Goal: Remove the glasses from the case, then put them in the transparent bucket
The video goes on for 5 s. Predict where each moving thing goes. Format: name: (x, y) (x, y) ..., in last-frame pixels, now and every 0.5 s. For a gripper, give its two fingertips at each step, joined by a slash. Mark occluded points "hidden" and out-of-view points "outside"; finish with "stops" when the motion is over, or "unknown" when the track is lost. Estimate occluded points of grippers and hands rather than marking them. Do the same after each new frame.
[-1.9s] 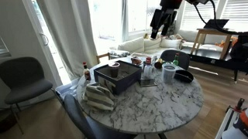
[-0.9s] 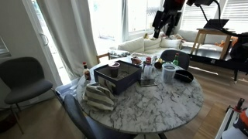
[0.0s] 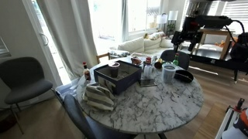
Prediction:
gripper: (189, 51)/(175, 53) (190, 48)/(176, 49) (190, 47)/(177, 48) (190, 47)/(177, 48) (190, 47)/(177, 48) (190, 47)/(177, 48) (190, 47)/(177, 48) (193, 48)/(180, 49) (195, 52)/(182, 52) (197, 53)/(185, 54) (203, 58)/(191, 59)

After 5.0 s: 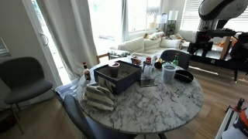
gripper: (203, 58)/(191, 59) (211, 68)/(203, 71) (214, 71)/(206, 75) (207, 69)/(198, 70) (203, 68)/(194, 69) (193, 63)/(187, 66) (189, 63)/(184, 66) (184, 66)/(181, 69) (181, 69)/(178, 72) (181, 73)/(179, 75) (182, 75)/(181, 76)

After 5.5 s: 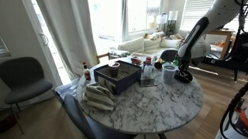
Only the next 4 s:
glasses: (183, 76) (180, 65) (176, 55) (174, 54) (173, 54) (170, 55) (169, 58) (168, 63) (169, 73)
gripper: (182, 72)/(181, 73) (183, 63)/(182, 63) (177, 55)/(176, 56) (174, 55)/(174, 56) (174, 54)/(173, 55) (170, 54)/(170, 55) (171, 59)/(170, 60) (169, 62)/(168, 63) (170, 56)/(167, 60)

